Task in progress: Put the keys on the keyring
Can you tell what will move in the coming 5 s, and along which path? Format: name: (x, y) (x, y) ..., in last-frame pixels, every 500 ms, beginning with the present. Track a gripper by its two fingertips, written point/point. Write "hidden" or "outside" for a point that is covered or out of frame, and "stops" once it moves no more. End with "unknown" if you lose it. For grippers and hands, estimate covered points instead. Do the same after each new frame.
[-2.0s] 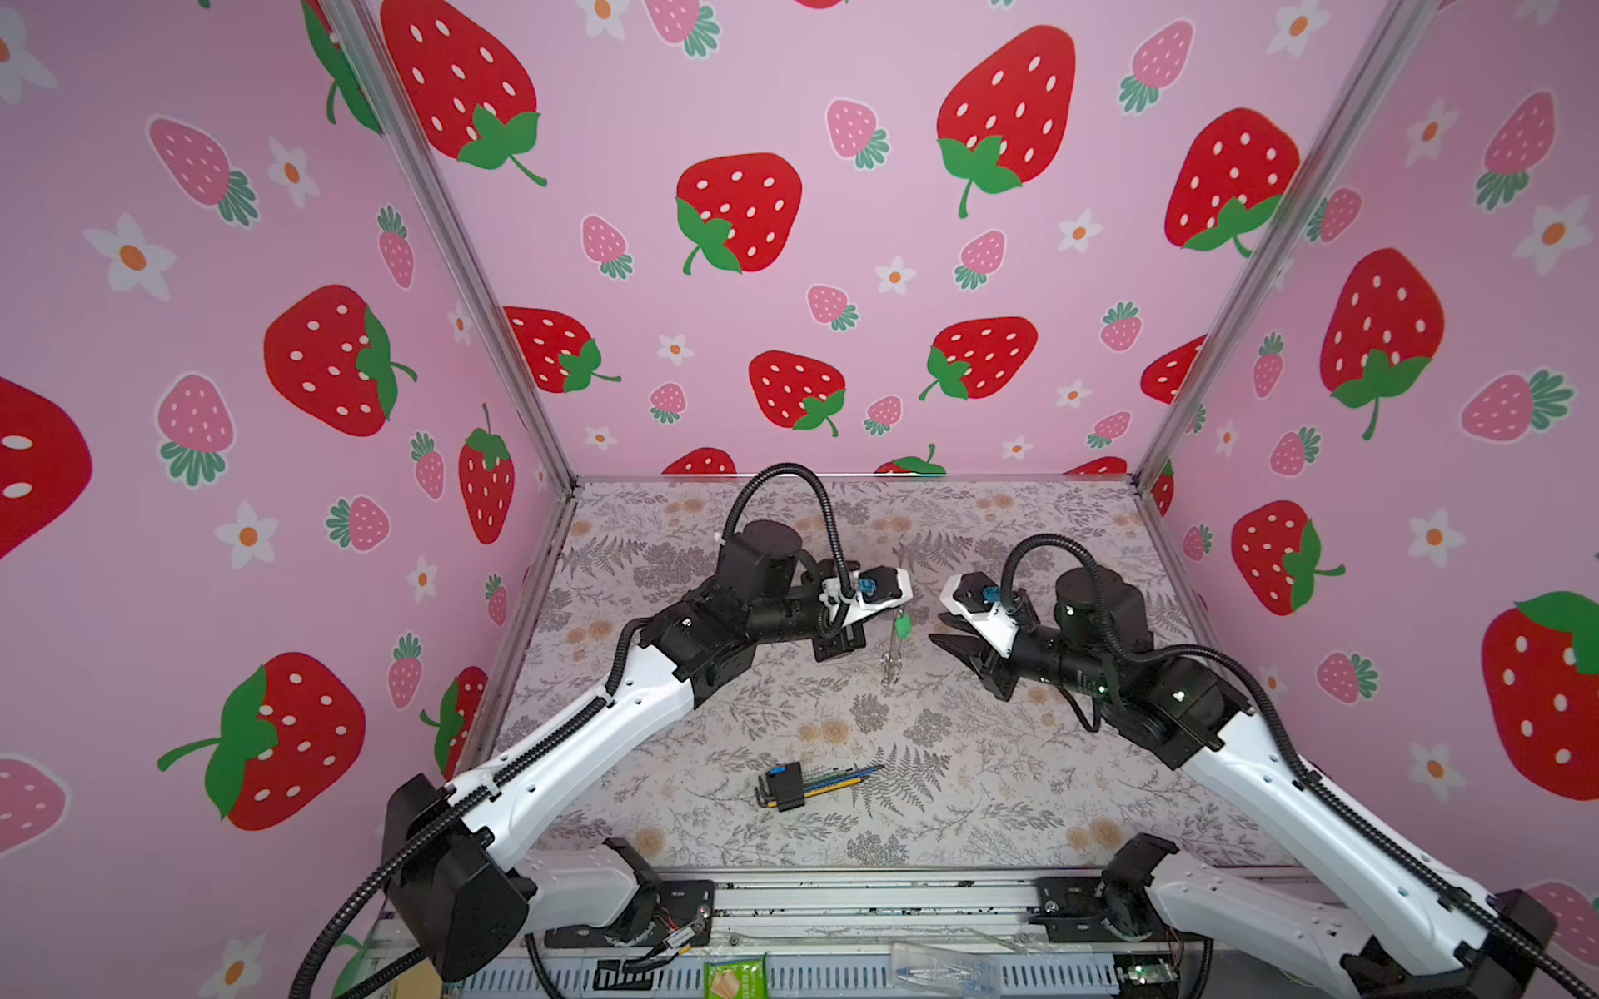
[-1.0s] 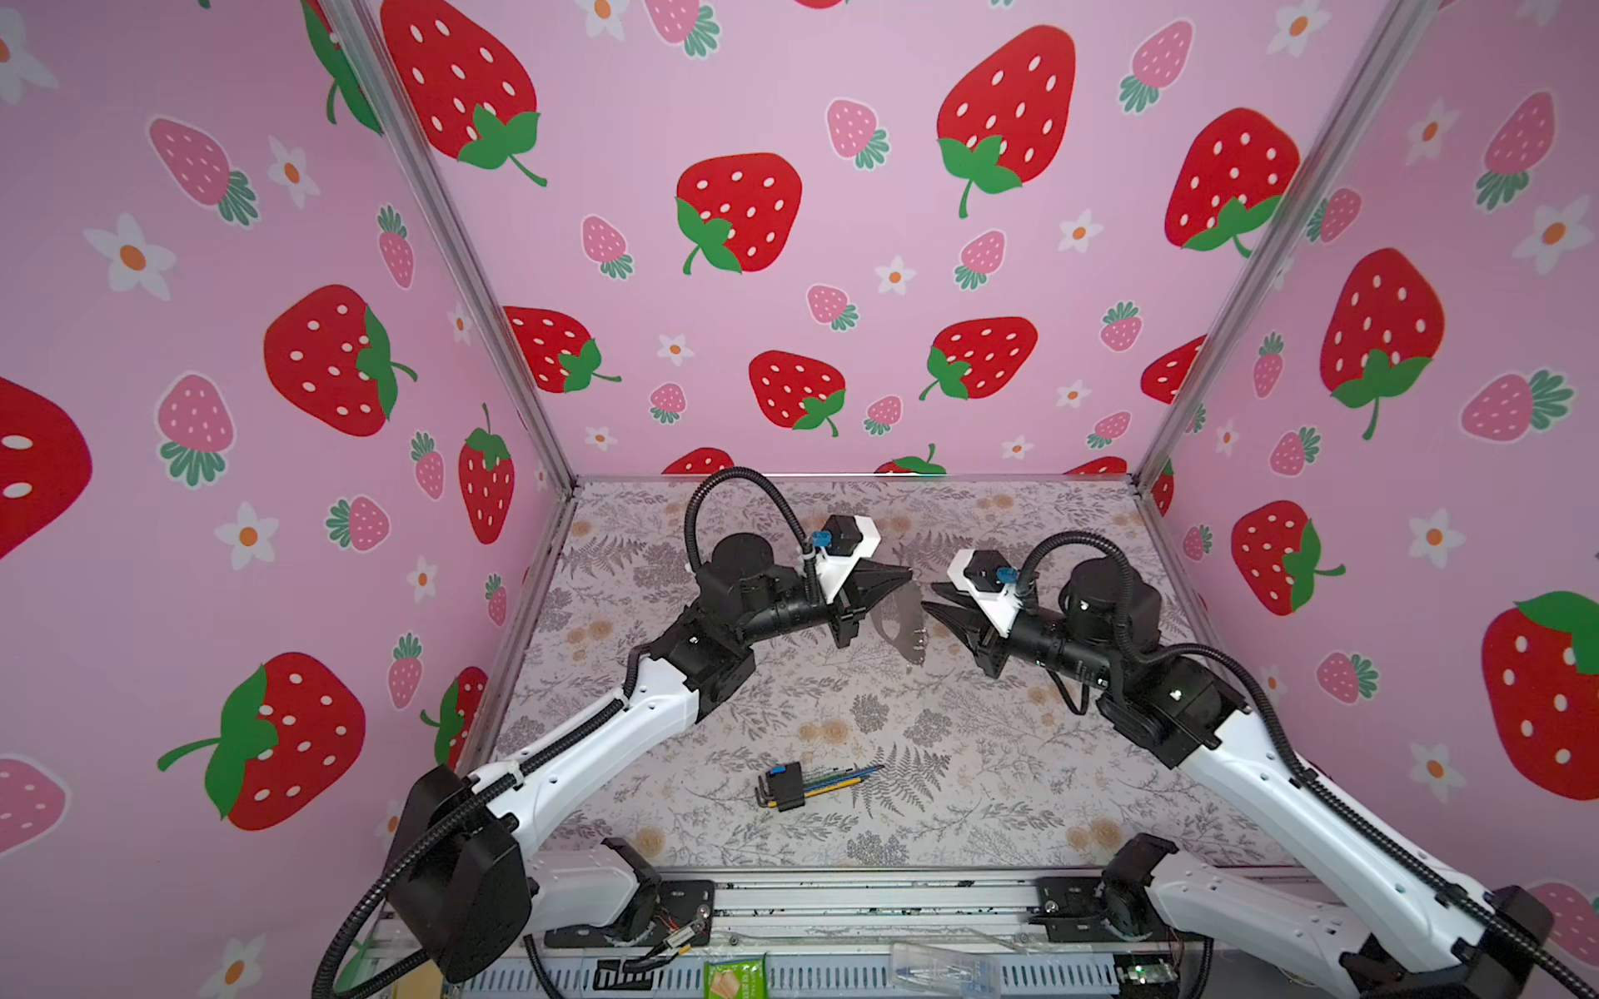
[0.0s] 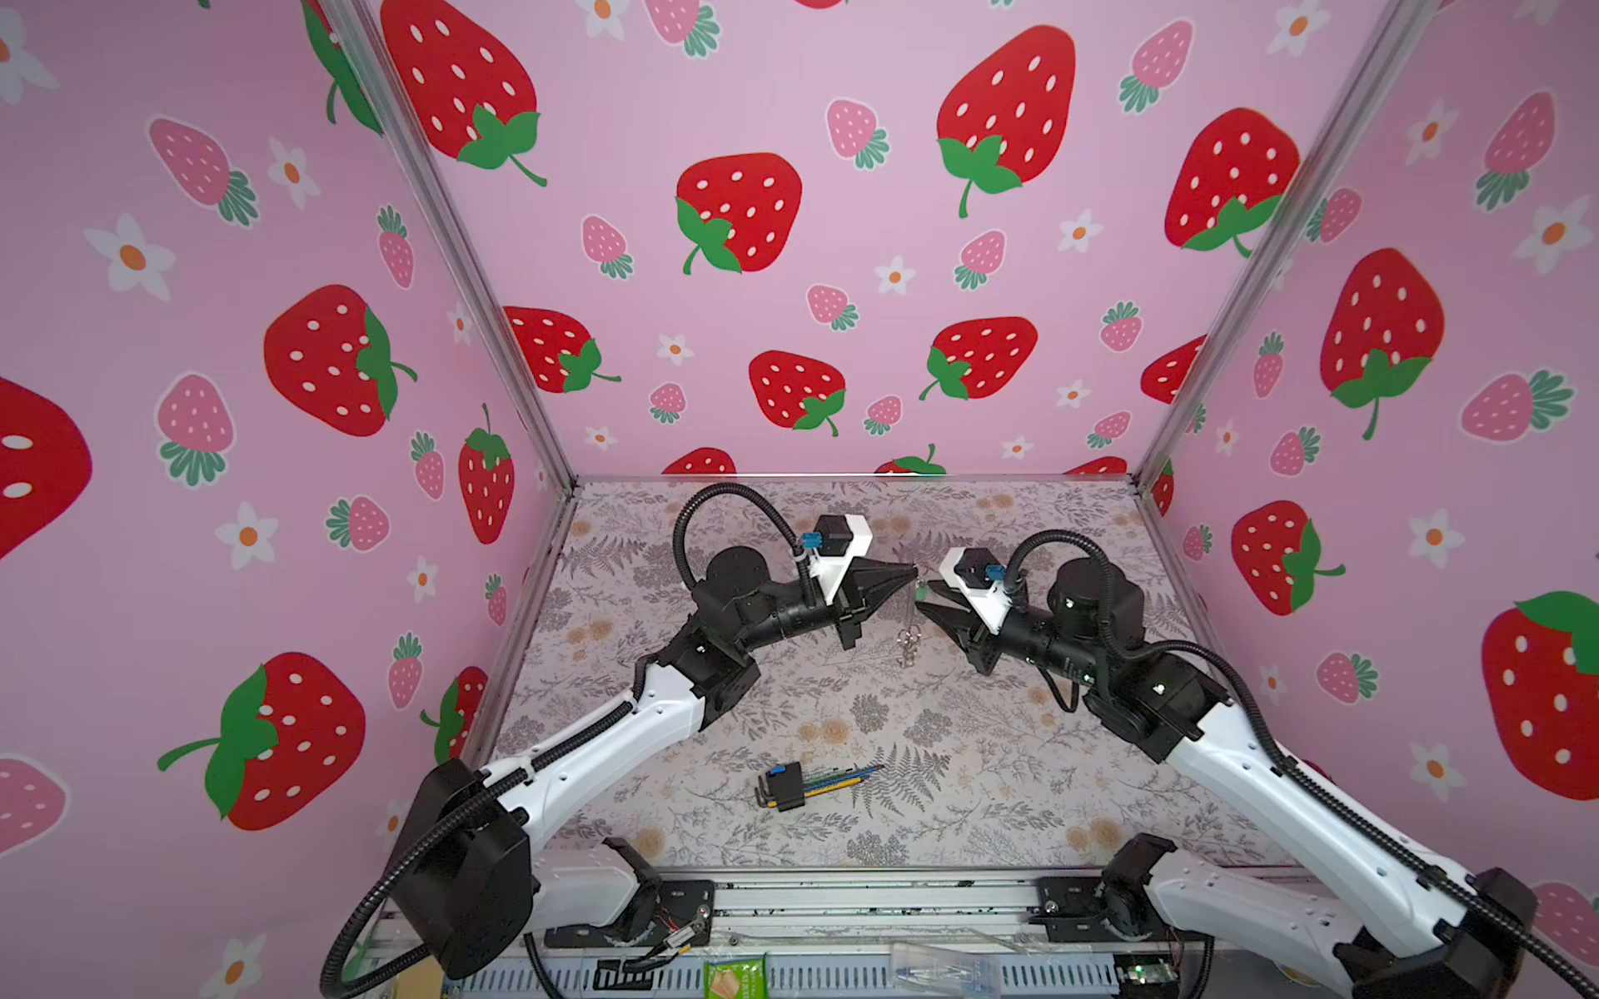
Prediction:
metal keyring plate: (909, 622) (890, 617) (924, 632) (917, 632) (912, 632) (914, 634) (913, 636) (910, 639) (906, 644) (896, 648) (895, 652)
key with green tag: (922, 592) (917, 609) hidden hidden hidden (932, 607) hidden hidden hidden (919, 624) (919, 623)
robot's left gripper: (915, 570)/(915, 570) (923, 577)/(923, 577) (924, 581)/(924, 581) (923, 587)/(923, 587) (923, 587)/(923, 587) (923, 587)/(923, 587) (920, 590)/(920, 590) (909, 590)/(909, 590) (912, 597)/(912, 597) stops
robot's right gripper: (918, 604)/(930, 585) (916, 596)/(927, 577) (927, 588)/(930, 583) (929, 597)/(935, 586) (927, 600)/(934, 589) (929, 598)/(929, 597) (937, 593)/(937, 593) (930, 597)/(931, 595) (918, 632)/(931, 608) (909, 634)/(920, 611) (915, 630)/(916, 627)

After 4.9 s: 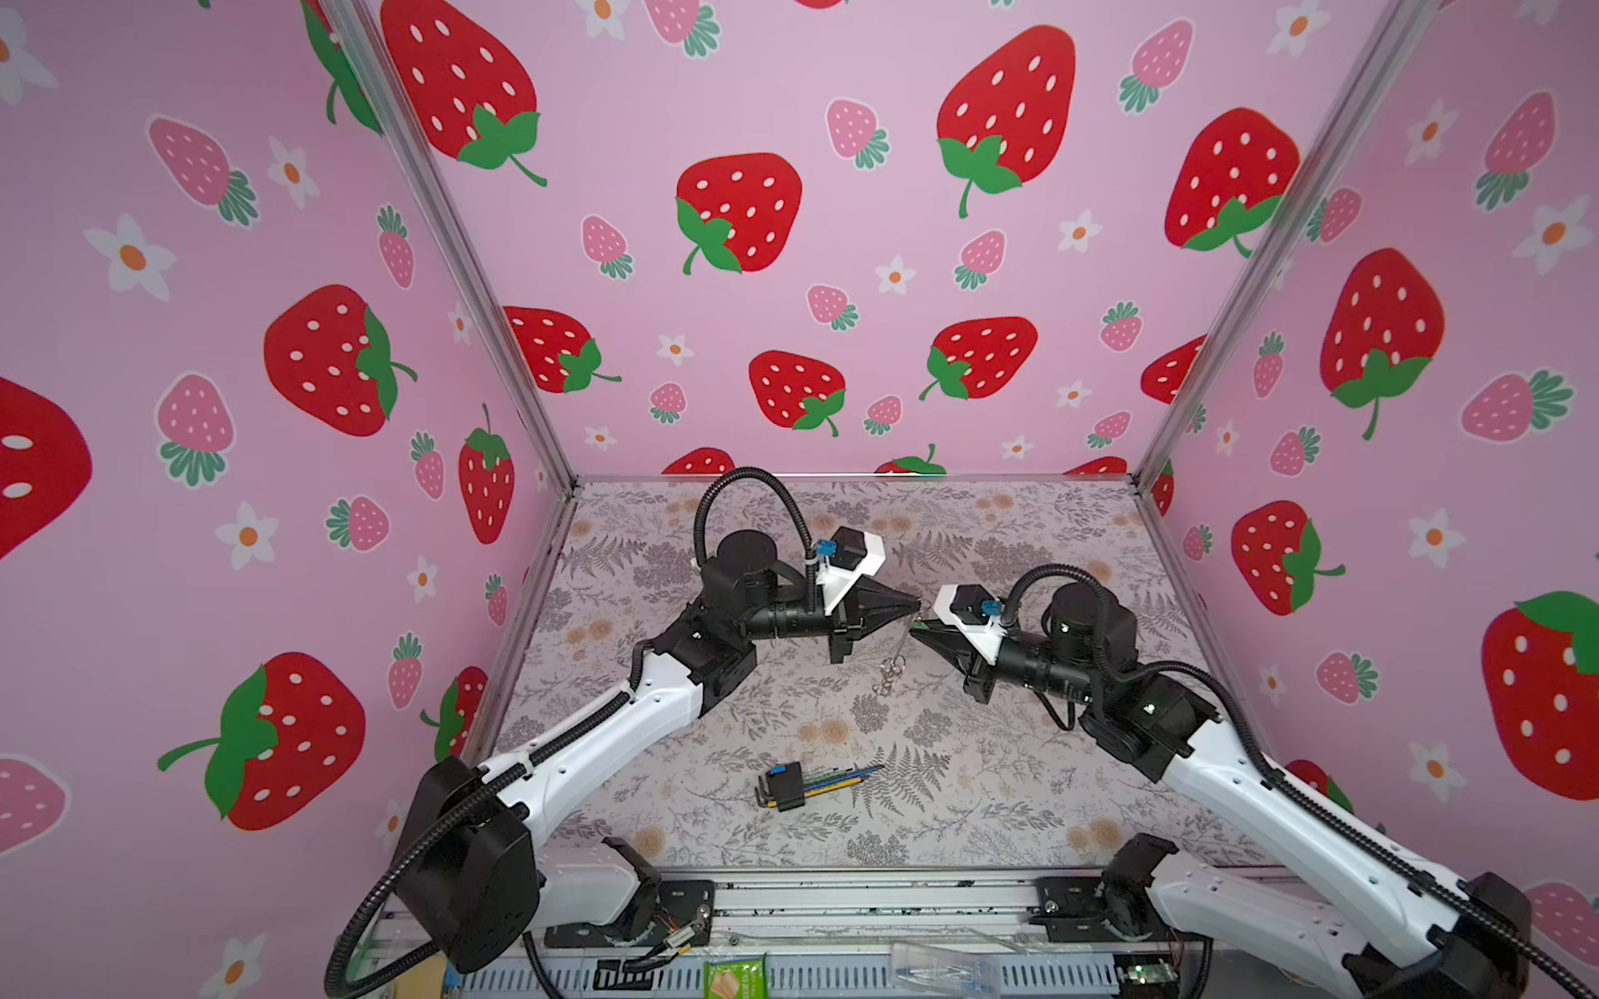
metal keyring plate: (894, 652) (899, 655) (894, 655) (850, 631) (842, 634) (870, 649) stops
key with green tag: (919, 624) (918, 618) (904, 611) hidden hidden (942, 669) stops
robot's left gripper: (918, 603)/(918, 603) (903, 613)/(903, 613) (881, 596)/(886, 611) (743, 548)/(777, 568) (729, 574)/(764, 585) (757, 592)/(789, 603) (768, 594)/(799, 603) (812, 623)/(829, 622) (824, 643)/(840, 641) stops
robot's right gripper: (911, 631)/(913, 627) (922, 609)/(923, 607) (912, 603)/(912, 601) (845, 584)/(846, 583) (892, 647)/(892, 646) (944, 671)/(945, 669) (963, 638)/(981, 612) (918, 613)/(936, 593) (917, 629)/(933, 610) stops

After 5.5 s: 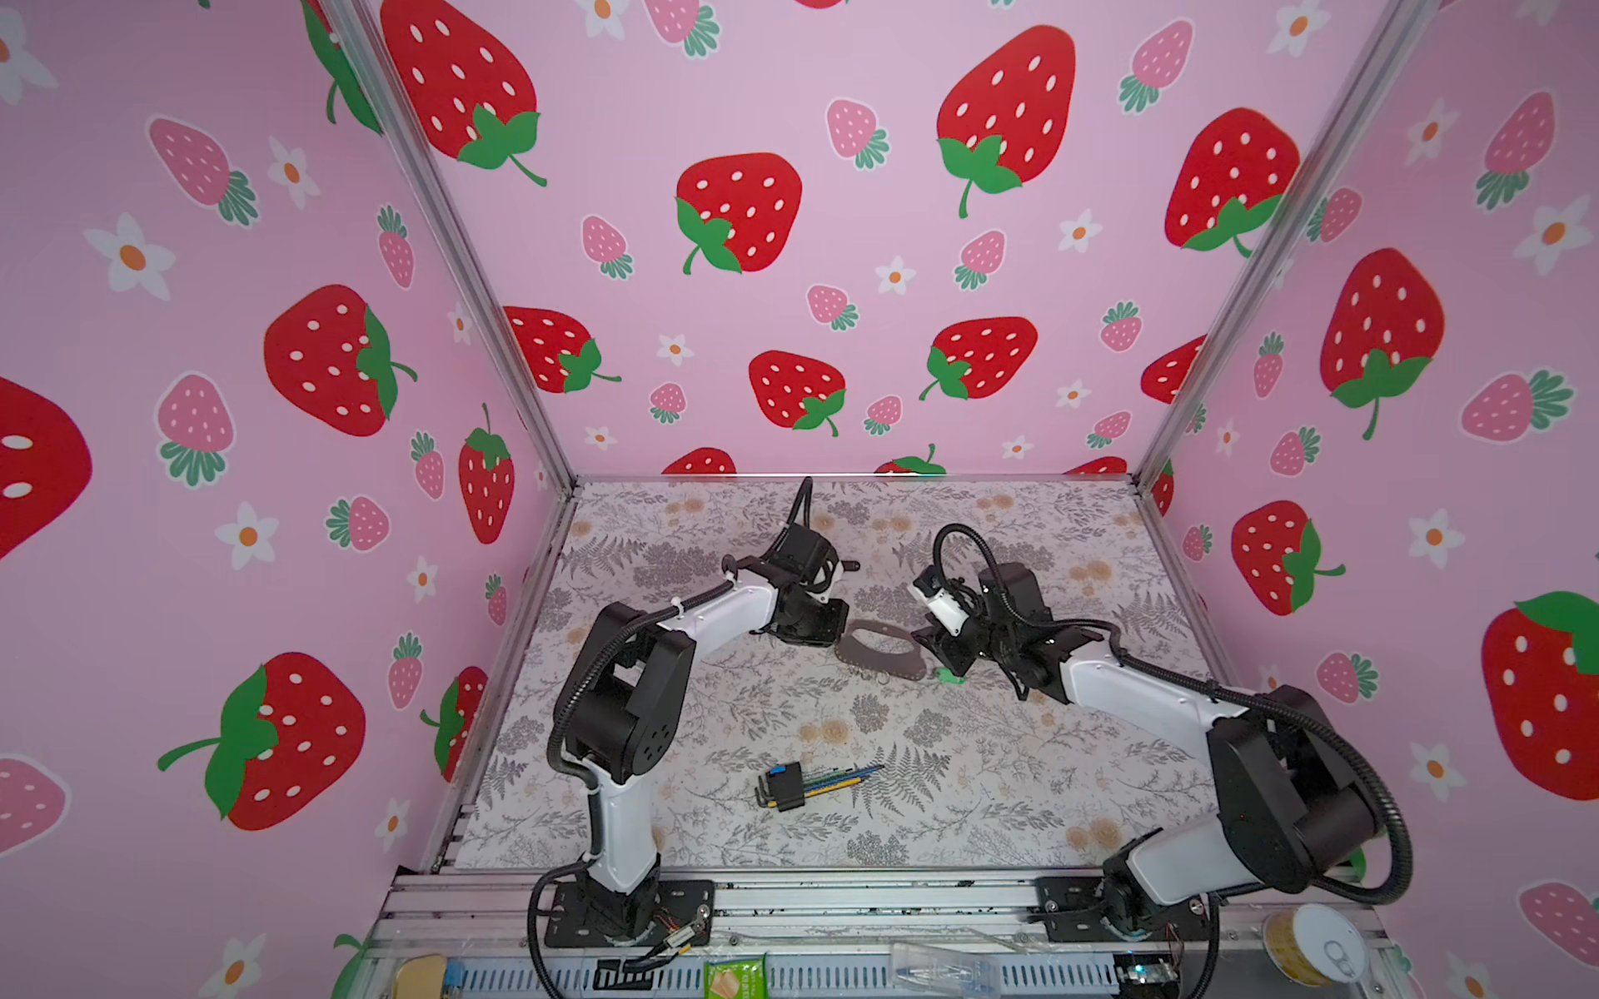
metal keyring plate: (879, 649) (884, 663) (889, 677) (878, 672) (875, 674) (879, 676) (878, 683) stops
key with green tag: (947, 674) (916, 690) (886, 706) (845, 689) (849, 707) hidden hidden (869, 725) (883, 743) (879, 747) (867, 741)
robot's left gripper: (840, 638)/(840, 638) (871, 613)/(871, 613) (884, 628)/(884, 628) (895, 647)/(895, 647) (900, 649)/(900, 649) (901, 651)/(901, 651) (885, 619)/(892, 647) (861, 639)/(866, 659) (874, 633)/(877, 649) (881, 643)/(882, 651) (885, 643)/(885, 648)
robot's right gripper: (914, 636)/(926, 619) (919, 627)/(929, 607) (911, 639)/(918, 617) (910, 647)/(912, 633) (903, 654)/(904, 643) (902, 652)/(902, 651) (901, 656)/(901, 656) (894, 641)/(894, 641) stops

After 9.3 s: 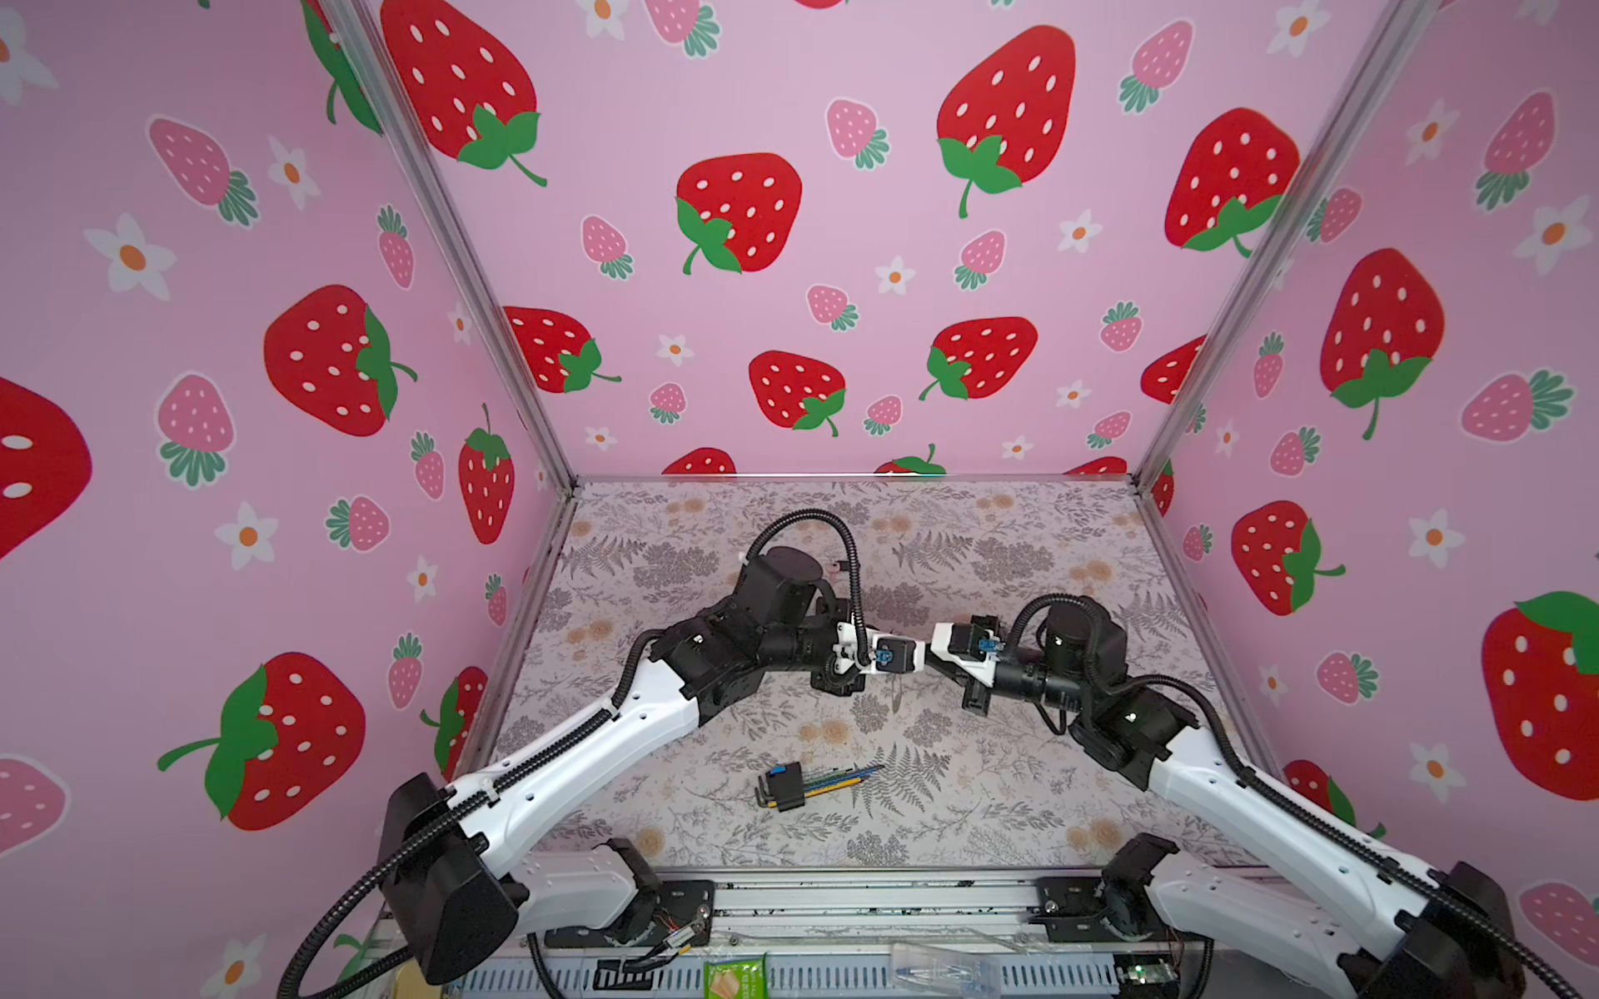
robot's left gripper: (902, 645)/(901, 649) (865, 618)/(867, 633) (874, 627)/(876, 643) (879, 635)/(879, 645) (886, 640)/(886, 640) (897, 646)/(897, 646) (893, 646)/(893, 646) (900, 649)/(900, 649) (903, 653)/(903, 653) (900, 639)/(899, 651) (874, 623)/(876, 638)
robot's right gripper: (905, 652)/(905, 651) (898, 647)/(898, 647) (890, 642)/(890, 642) (890, 642)/(890, 641) (891, 641)/(891, 641) (924, 639)/(934, 615) (914, 653)/(920, 636) (908, 654)/(912, 641) (907, 655)/(910, 645) stops

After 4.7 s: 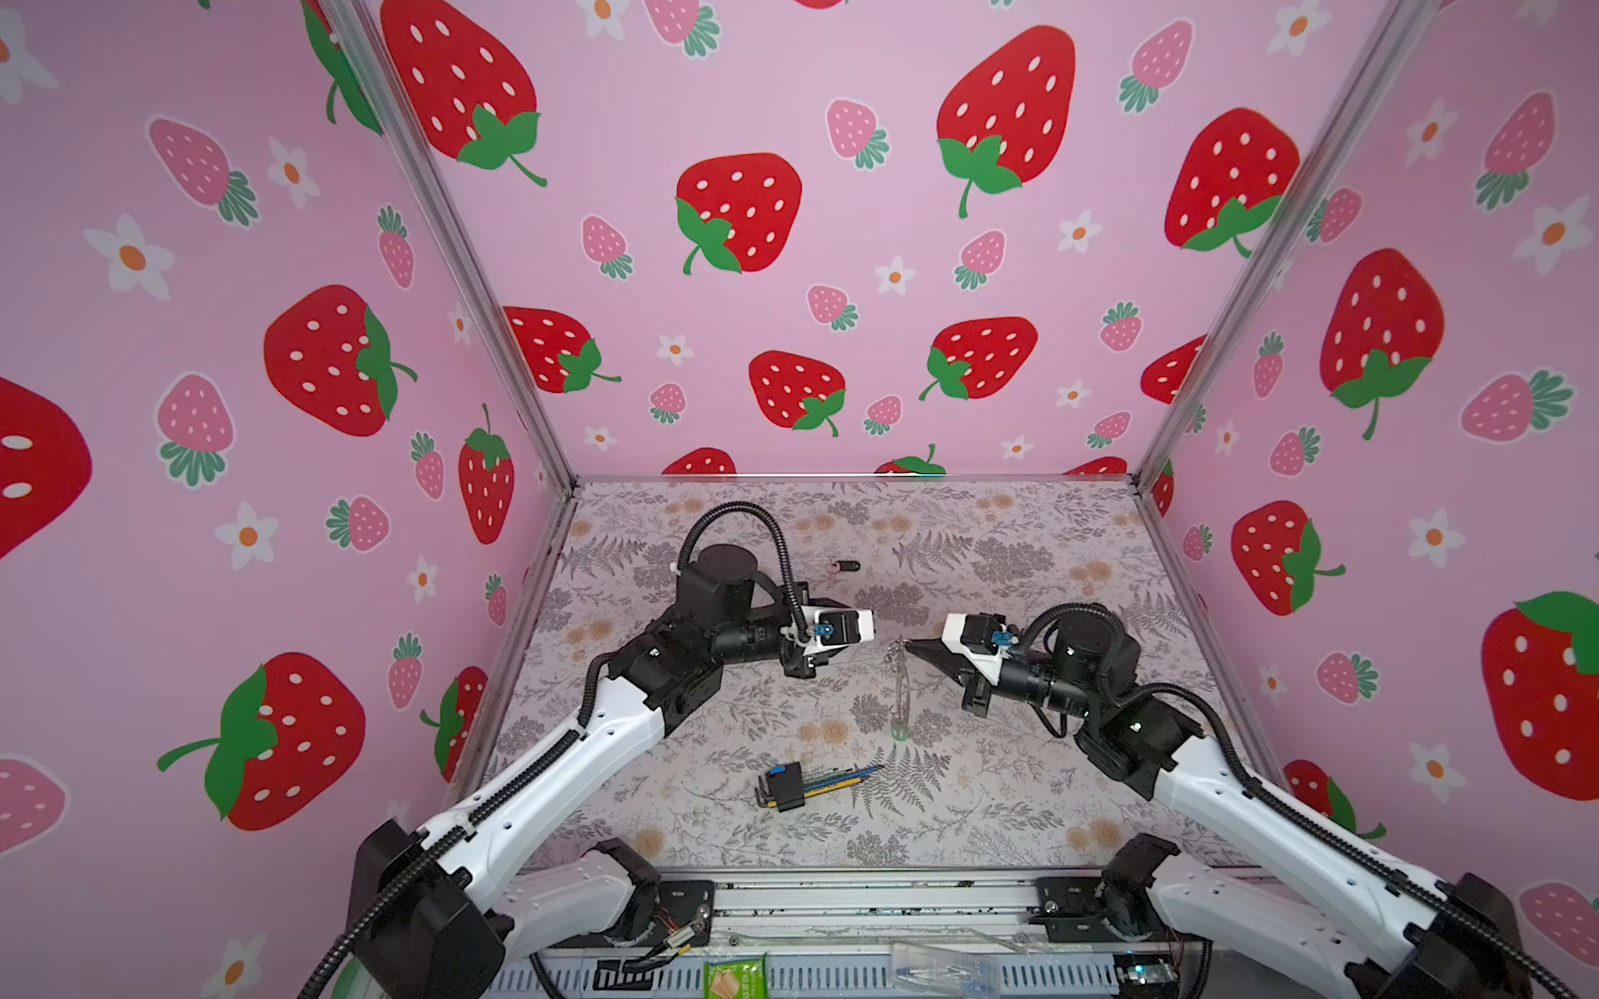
metal keyring plate: (899, 687) (895, 687) (891, 687) (887, 687) (885, 683) (891, 676) (886, 672) (826, 634) (800, 617) stops
key with green tag: (899, 734) (895, 736) (891, 738) (887, 739) (878, 726) (898, 698) hidden (809, 657) (796, 654) (772, 624) (797, 654)
robot's left gripper: (872, 616)/(873, 630) (878, 623)/(880, 638) (885, 633)/(886, 643) (891, 633)/(891, 641) (893, 641)/(893, 642) (892, 639)/(892, 639) (887, 636)/(887, 636) (831, 598)/(831, 598) (778, 567)/(778, 567) stops
robot's right gripper: (906, 646)/(906, 646) (898, 640)/(898, 639) (896, 643)/(896, 643) (895, 644)/(895, 643) (895, 644)/(896, 642) (925, 657)/(935, 630) (929, 648)/(941, 627) (881, 582)/(894, 572) (841, 559)/(852, 554) (832, 558)/(840, 555) (828, 558)/(833, 556)

